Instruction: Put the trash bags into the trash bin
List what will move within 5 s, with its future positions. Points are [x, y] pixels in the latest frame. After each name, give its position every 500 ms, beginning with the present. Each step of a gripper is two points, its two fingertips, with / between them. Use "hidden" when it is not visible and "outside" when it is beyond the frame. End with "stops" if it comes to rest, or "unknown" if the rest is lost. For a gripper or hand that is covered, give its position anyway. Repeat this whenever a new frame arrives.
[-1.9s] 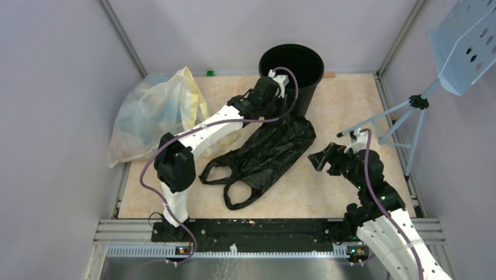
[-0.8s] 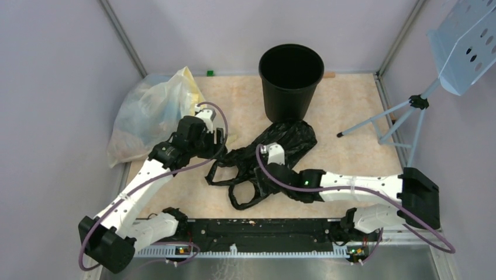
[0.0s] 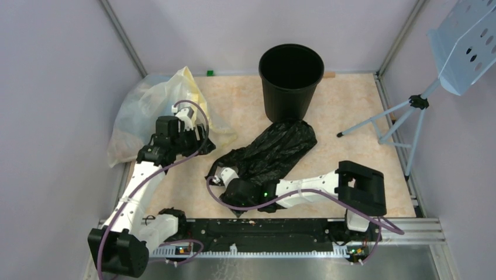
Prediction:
black trash bag: [269, 158] [280, 152] [292, 148] [299, 147] [299, 147] [290, 145] [274, 144] [265, 149] [262, 154] [263, 145] [266, 122]
robot's left gripper: [201, 148]/[215, 146] [212, 148]/[223, 149] [252, 143]/[263, 157] [261, 170]/[267, 186] [254, 178]/[254, 178] [260, 127]/[260, 127] [249, 108]/[249, 108] [241, 117]/[241, 117] [238, 133]/[238, 133] [237, 135]/[237, 135] [228, 117]/[228, 117]
robot's right gripper: [231, 207]/[239, 197] [253, 196]/[253, 196] [283, 177]/[284, 177] [287, 180]/[287, 180] [287, 181]/[287, 181] [274, 198]/[274, 198] [279, 185]/[289, 174] [297, 153]/[318, 153] [295, 155]/[306, 167] [294, 159]/[295, 160] [305, 122]/[305, 122]

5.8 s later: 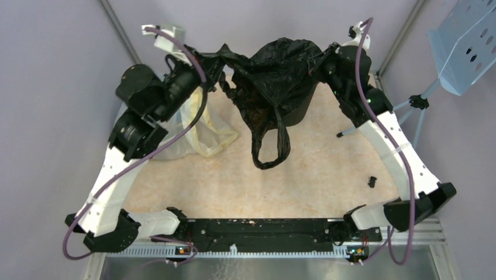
black trash bag: [270, 86] [282, 74] [287, 65] [286, 67] [285, 70] [279, 88] [275, 114] [271, 135] [265, 123] [260, 110] [259, 110]
black ribbed trash bin: [291, 82] [291, 82] [291, 82] [290, 83] [288, 85] [283, 108] [278, 127] [274, 140] [266, 130] [257, 117] [257, 117]
robot's left gripper: [228, 54]/[228, 54] [259, 29]/[259, 29] [271, 21]/[271, 21] [273, 33]/[273, 33] [270, 38]/[270, 38] [261, 49]/[261, 49] [240, 74]/[240, 74] [241, 93]/[241, 93] [238, 88]/[238, 88] [235, 85]/[235, 85] [233, 85]/[233, 85]
robot's right gripper: [310, 59]/[310, 59] [302, 58]/[303, 59] [303, 57]/[314, 61] [320, 55]/[334, 60] [318, 75]/[320, 75] [314, 88]/[315, 88] [303, 116]/[309, 117] [303, 120]/[310, 120] [297, 110]/[297, 110] [281, 97]/[295, 98] [289, 87]/[311, 88]

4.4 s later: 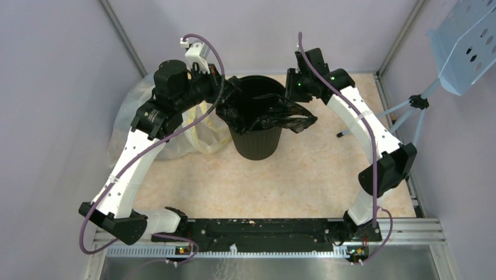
black trash bag: [260, 110] [260, 110] [253, 111] [251, 115] [253, 118] [252, 115] [253, 115] [254, 114] [254, 108] stops
robot's left gripper: [235, 86]/[235, 86] [234, 85]/[234, 85] [224, 87]/[224, 87] [209, 110]/[209, 110] [199, 113]/[199, 113] [207, 96]/[207, 96] [212, 93]/[212, 93] [214, 94]/[214, 94] [218, 96]/[218, 96] [224, 99]/[224, 99] [229, 104]/[229, 104]
robot's right gripper: [284, 98]/[291, 99] [286, 85]/[308, 86] [292, 122]/[312, 124] [295, 141]/[299, 142] [306, 137]/[308, 137] [301, 123]/[316, 122] [288, 105]/[304, 96] [283, 100]/[284, 99] [288, 82]/[289, 82] [285, 86]/[285, 86] [280, 95]/[280, 95]

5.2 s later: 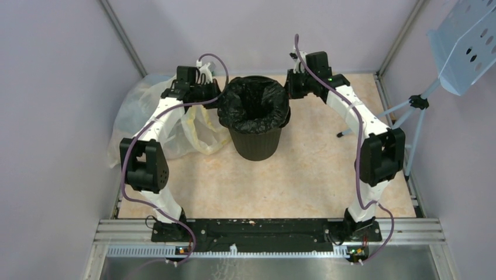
robot's left gripper: [231, 105]/[231, 105] [227, 103]/[227, 103] [219, 92]/[219, 92] [218, 91]/[218, 91] [218, 91]/[218, 91] [217, 89]/[217, 89] [217, 92]/[217, 92] [221, 102]/[221, 102] [220, 96]/[220, 96] [220, 96]/[220, 96] [224, 97]/[224, 97]
robot's right gripper: [279, 96]/[279, 96] [280, 96]/[280, 96] [282, 80]/[285, 79] [259, 81]/[264, 73] [253, 85]/[257, 76] [254, 83]/[254, 83] [258, 71]/[258, 71] [259, 76]/[262, 73] [252, 79]/[258, 67] [253, 77]/[254, 77] [257, 72]/[258, 72]

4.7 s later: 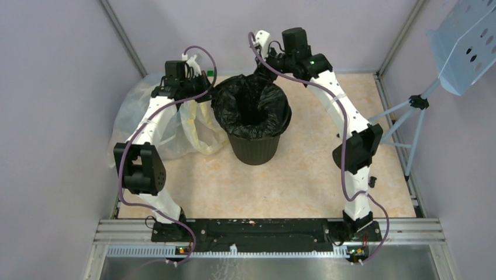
robot's left gripper: [221, 96]/[221, 96] [225, 101]/[225, 101] [225, 100]/[225, 100] [222, 94]/[222, 94] [222, 94]/[222, 94] [222, 94]/[222, 94] [224, 96]/[224, 96] [227, 113]/[227, 113] [224, 114]/[224, 114] [226, 123]/[226, 123] [226, 121]/[226, 121]
robot's right gripper: [254, 74]/[254, 74] [258, 77]/[258, 77] [257, 78]/[263, 69] [250, 82]/[255, 70] [252, 86]/[257, 76] [255, 78]/[255, 78] [257, 77]/[257, 77] [259, 81]/[262, 79] [292, 79]/[303, 80] [292, 115]/[298, 117] [295, 110]/[301, 112]

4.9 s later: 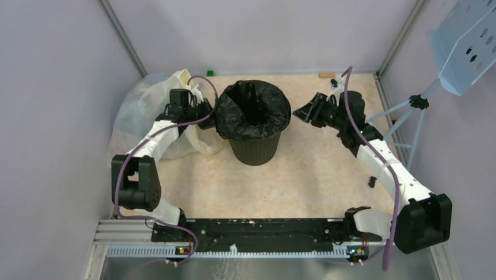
robot's left gripper: [226, 122]/[226, 122] [226, 120]/[226, 120] [227, 124]/[227, 124] [229, 135]/[229, 135] [228, 138]/[228, 138] [214, 130]/[220, 126] [211, 137]/[218, 133] [220, 140]/[222, 138] [223, 139]/[223, 139] [227, 142]/[227, 142] [220, 142]/[221, 142]
robot's right gripper: [294, 112]/[300, 114] [286, 118]/[291, 120] [285, 133]/[285, 133] [282, 138]/[282, 138] [281, 138]/[282, 138] [286, 135]/[288, 136] [286, 137]/[290, 138] [286, 132]/[293, 134] [283, 131]/[283, 131] [280, 142]/[281, 143] [294, 122]/[301, 123]

